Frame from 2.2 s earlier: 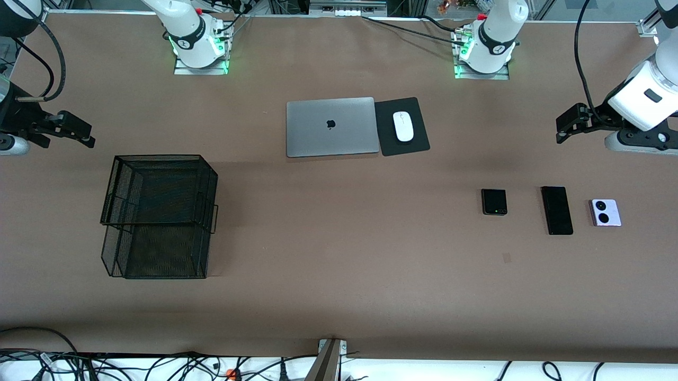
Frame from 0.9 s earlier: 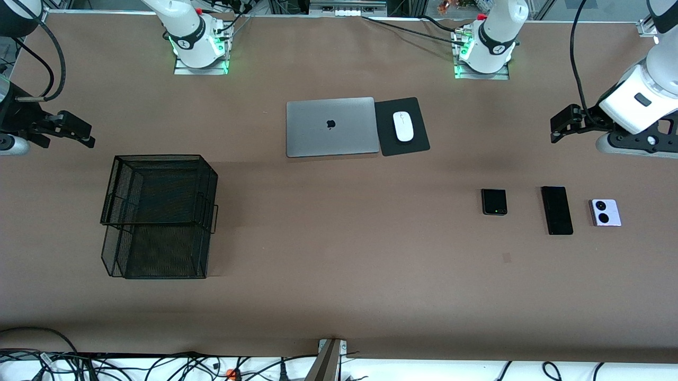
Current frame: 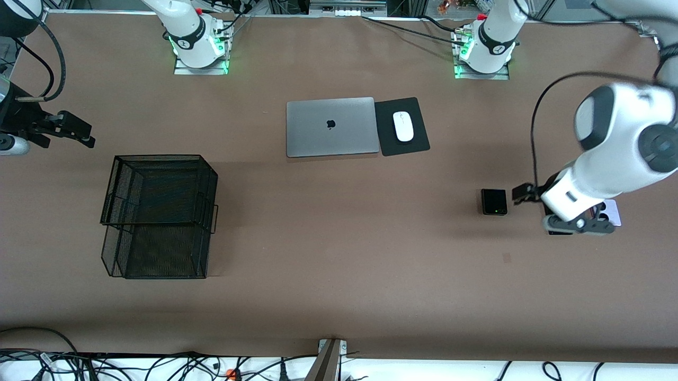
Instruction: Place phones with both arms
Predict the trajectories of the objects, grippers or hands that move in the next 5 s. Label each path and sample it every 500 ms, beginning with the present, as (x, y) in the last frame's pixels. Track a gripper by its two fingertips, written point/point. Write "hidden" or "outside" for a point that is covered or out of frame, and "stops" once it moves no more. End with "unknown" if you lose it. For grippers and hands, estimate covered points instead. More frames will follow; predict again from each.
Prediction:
small black folded phone: (494, 201) (494, 201) (494, 201) (494, 201) (494, 202) (490, 205) (481, 207) hidden (339, 195) stops
robot's left gripper: (515, 202)/(551, 206) (487, 207)/(516, 210) (480, 197)/(507, 200) (481, 198)/(507, 200) (480, 201)/(503, 203) (485, 205)/(508, 207) (438, 203)/(466, 211) (356, 194)/(380, 199) (328, 190)/(350, 194) (327, 193)/(354, 197) (391, 202)/(424, 203)

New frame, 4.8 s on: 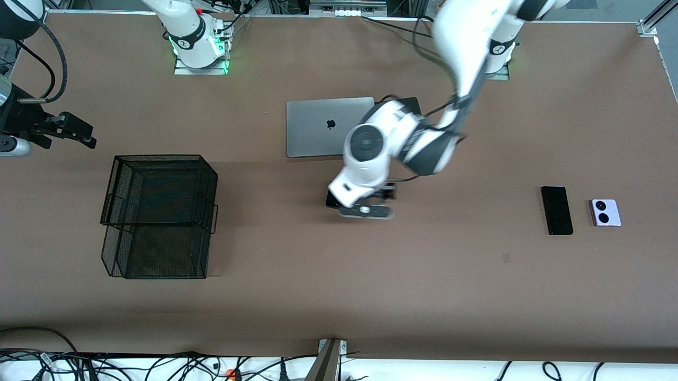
long black smartphone: (557, 211) (557, 211) (557, 211) (557, 211) (557, 211) (557, 211) (556, 210) (549, 208) (536, 200) (508, 198) (480, 197)
robot's left gripper: (353, 197)/(384, 198) (466, 214)/(501, 214) (539, 222)/(572, 224) (543, 216)/(573, 219) (550, 209)/(578, 211) (543, 207)/(570, 208) (544, 208)/(566, 208) (536, 205)/(558, 206) (521, 195)/(546, 194) (492, 194)/(519, 194) (455, 191)/(484, 192)
robot's right gripper: (51, 145)/(92, 145) (56, 146)/(97, 146) (157, 152)/(195, 152) (280, 157)/(314, 161) (325, 172)/(356, 176) (328, 188)/(357, 191) (327, 197)/(354, 200) (326, 198)/(353, 201) (326, 198)/(353, 201) (322, 199)/(349, 202) (324, 201)/(347, 203)

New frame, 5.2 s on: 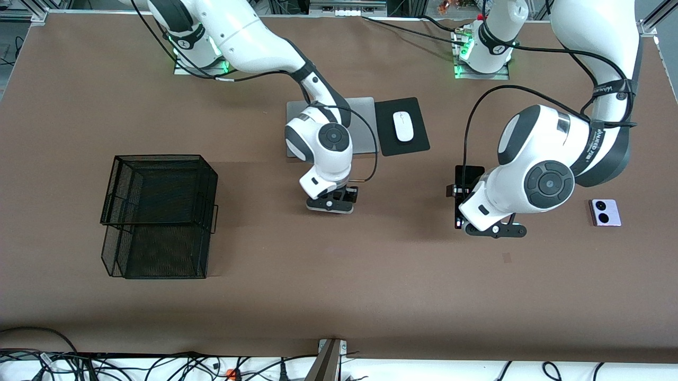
small black folded phone: (335, 197) (290, 192) (211, 179) (144, 172) (129, 176) (134, 181) stops
long black smartphone: (469, 197) (433, 197) (379, 197) (346, 196) (340, 195) stops
robot's left gripper: (454, 192)/(482, 194) (424, 191)/(451, 194) (361, 195)/(386, 196) (325, 189)/(348, 189) (325, 190)/(350, 190) (365, 201)/(396, 197) (484, 216)/(516, 206) (539, 206)/(576, 201) (575, 208)/(608, 207) (593, 212)/(624, 215) (593, 211)/(620, 211)
robot's right gripper: (320, 203)/(343, 206) (278, 198)/(306, 201) (191, 186)/(222, 185) (114, 179)/(144, 174) (122, 185)/(148, 180) (116, 191)/(147, 185) (101, 192)/(137, 185) (195, 174)/(230, 175) (301, 178)/(333, 183) (332, 176)/(361, 180) (328, 185)/(355, 189)

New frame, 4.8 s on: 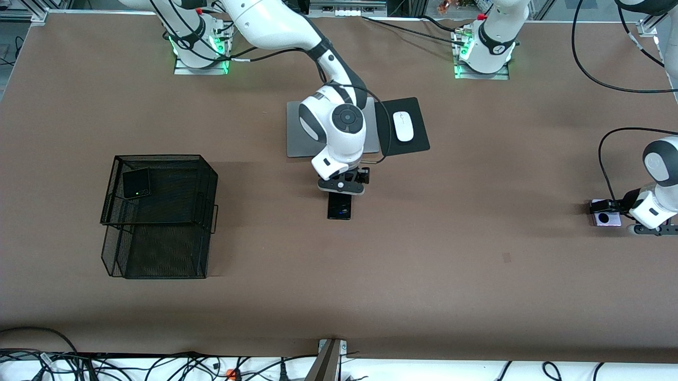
long black smartphone: (340, 195) (340, 195) (340, 195) (339, 197) (296, 190) (238, 180) (180, 169) (167, 176) (171, 185) stops
lavender folded phone: (605, 213) (605, 213) (606, 213) (604, 213) (560, 210) (502, 205) (443, 201) hidden (341, 200) stops
robot's left gripper: (592, 211)/(620, 211) (590, 211)/(617, 211) (595, 213)/(623, 213) (591, 213)/(615, 213) (587, 212)/(611, 213) (563, 206)/(590, 209) (446, 200)/(473, 205) (355, 202)/(379, 205) (327, 194)/(350, 197) (339, 206)/(367, 207) (427, 195)/(463, 195)
robot's right gripper: (329, 182)/(357, 186) (327, 188)/(354, 192) (328, 190)/(353, 194) (330, 193)/(352, 196) (319, 182)/(345, 187) (248, 165)/(278, 168) (158, 161)/(187, 160) (151, 171)/(177, 168) (157, 181)/(182, 179) (158, 184)/(188, 182) (148, 178)/(181, 174)

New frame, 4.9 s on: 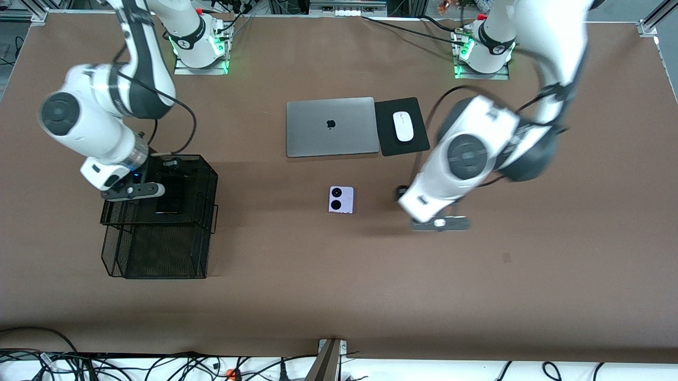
lavender folded phone: (341, 200) (341, 200) (341, 200) (341, 200) (341, 200) (341, 200) (342, 201) (342, 201) (327, 184) (243, 199) (177, 226)
robot's left gripper: (404, 200)/(438, 199) (501, 182)/(543, 186) (580, 143)/(630, 150) (579, 136)/(625, 145) (583, 136)/(629, 145) (581, 138)/(626, 144) (575, 139)/(619, 142) (572, 138)/(615, 141) stops
robot's right gripper: (154, 181)/(186, 178) (155, 171)/(190, 171) (261, 179)/(293, 188) (329, 186)/(358, 195) (330, 192)/(357, 201) (328, 197)/(354, 203) (330, 199)/(354, 204) (330, 198)/(353, 203) (305, 181)/(334, 186) (215, 197)/(248, 197) (122, 225)/(156, 222)

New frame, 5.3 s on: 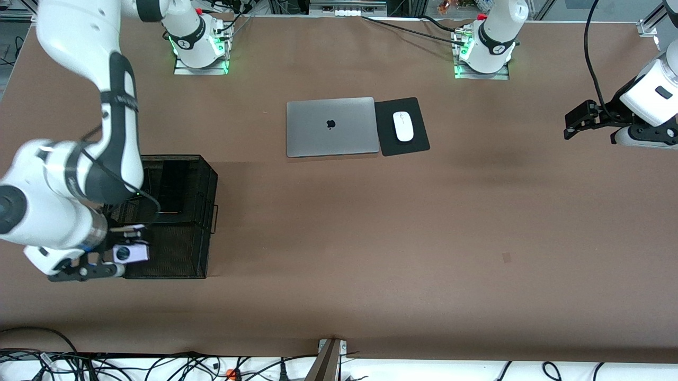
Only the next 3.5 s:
lavender folded phone: (131, 244) (152, 258) stops
robot's right gripper: (116, 244)/(148, 242) (139, 258)/(166, 258) (137, 257)/(168, 257) (105, 227)/(141, 226) (76, 191)/(117, 189) (51, 152)/(93, 149) (49, 136)/(91, 135) (45, 137)/(88, 139)

